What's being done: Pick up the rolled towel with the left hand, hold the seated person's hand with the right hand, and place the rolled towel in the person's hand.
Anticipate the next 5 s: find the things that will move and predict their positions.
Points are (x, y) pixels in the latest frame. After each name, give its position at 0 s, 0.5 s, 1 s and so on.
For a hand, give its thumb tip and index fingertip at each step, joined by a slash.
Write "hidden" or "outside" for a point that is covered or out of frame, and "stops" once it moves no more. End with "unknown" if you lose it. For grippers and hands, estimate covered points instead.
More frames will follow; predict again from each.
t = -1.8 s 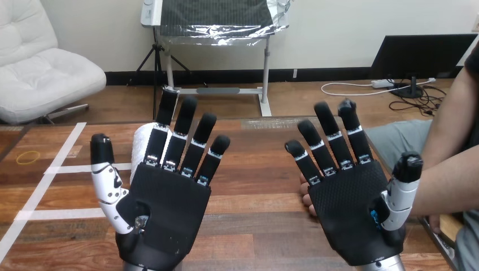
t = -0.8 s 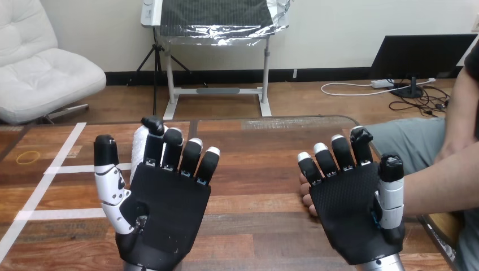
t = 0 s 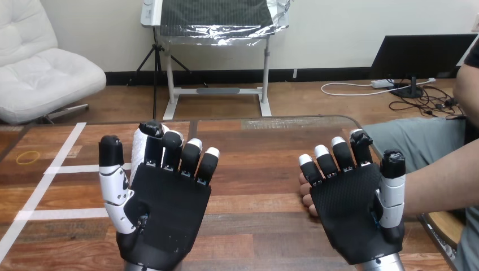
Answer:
left robot hand: (110, 138)/(142, 126) (121, 138)/(160, 125) (180, 138)/(176, 99) (203, 145)/(171, 88) (203, 146)/(146, 86) (184, 131)/(107, 76) (182, 125)/(103, 72) (181, 121)/(103, 69) (185, 121)/(112, 82) (195, 123)/(131, 99) (203, 123)/(143, 108)

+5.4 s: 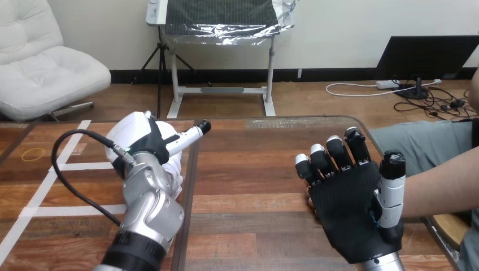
left robot hand: (208, 124)/(150, 115) (209, 136)/(153, 125) (202, 150)/(148, 136) (192, 163)/(141, 145) (185, 174)/(137, 152) (182, 179)/(135, 155) (183, 178)/(136, 154) (186, 169)/(140, 147) (187, 151)/(147, 135) (182, 139)/(156, 129) (174, 146)/(158, 132)

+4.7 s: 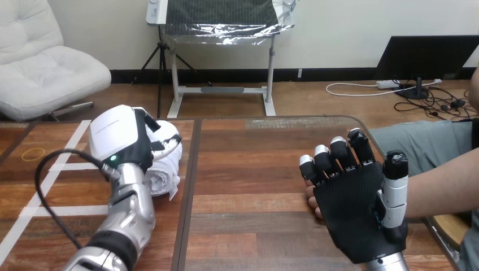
left robot hand: (180, 138)/(159, 128) (170, 151)/(157, 134) (168, 153)/(156, 136) (166, 154)/(154, 137) (155, 155)/(141, 138) (144, 155)/(126, 142) (153, 152)/(123, 148) (170, 146)/(129, 148) (177, 148)/(134, 148) (183, 144)/(138, 148) (187, 147)/(140, 150)
right robot hand: (396, 153)/(357, 133) (396, 153)/(357, 133) (396, 154)/(357, 133) (396, 154)/(357, 133) (395, 154)/(356, 133) (394, 154)/(355, 133) (392, 154)/(353, 133) (390, 155)/(349, 134) stops

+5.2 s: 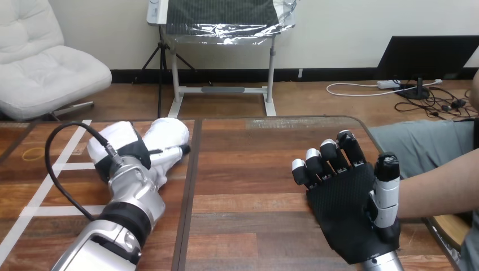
white rolled towel: (159, 153) (159, 153) (159, 153) (161, 153) (164, 153) (171, 153) (174, 153) (172, 153) (180, 152) (200, 153) (213, 148)
left robot hand: (189, 149)/(141, 150) (181, 177)/(136, 155) (180, 180)/(136, 156) (177, 180)/(141, 153) (177, 176)/(148, 147) (175, 176)/(159, 141) (174, 176)/(162, 138) (172, 178)/(159, 140) (180, 175)/(166, 141) (203, 167)/(183, 139) (216, 157)/(192, 129)

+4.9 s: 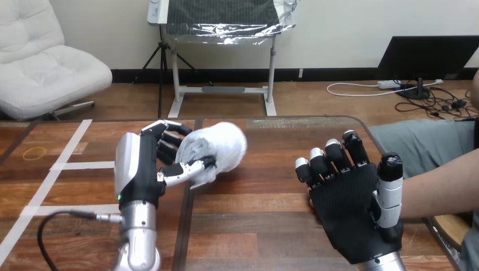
white rolled towel: (211, 152) (221, 134) (232, 115) (237, 104) (234, 103) (233, 106) (242, 125) (244, 147) (249, 156) (259, 155) (259, 148)
left robot hand: (215, 159)/(192, 133) (220, 147)/(193, 117) (225, 135)/(195, 102) (225, 128)/(194, 93) (219, 128)/(188, 94) (212, 132)/(180, 98) (216, 149)/(184, 116) (218, 166)/(192, 135) (222, 174)/(196, 142) (230, 171)/(205, 136) (229, 165)/(204, 129)
right robot hand: (391, 156)/(352, 135) (392, 155)/(354, 134) (394, 155)/(356, 133) (395, 154)/(357, 132) (395, 152)/(358, 131) (390, 152)/(356, 130) (364, 152)/(319, 146) (344, 168)/(337, 150) (357, 198)/(384, 145) (376, 193)/(407, 118) (378, 194)/(392, 109)

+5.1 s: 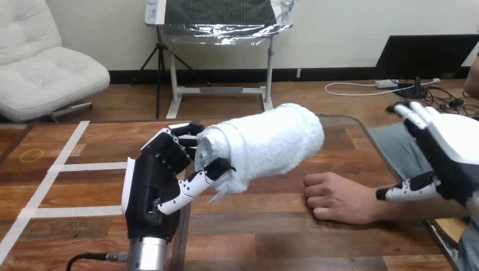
right robot hand: (377, 194)/(388, 109) (383, 209)/(378, 130) (390, 223)/(372, 151) (397, 233)/(370, 164) (404, 235)/(374, 168) (411, 238)/(382, 171) (416, 242)/(390, 176) (416, 242)/(394, 179) (413, 239)/(394, 179) (411, 236)/(394, 180) (410, 234)/(393, 180)

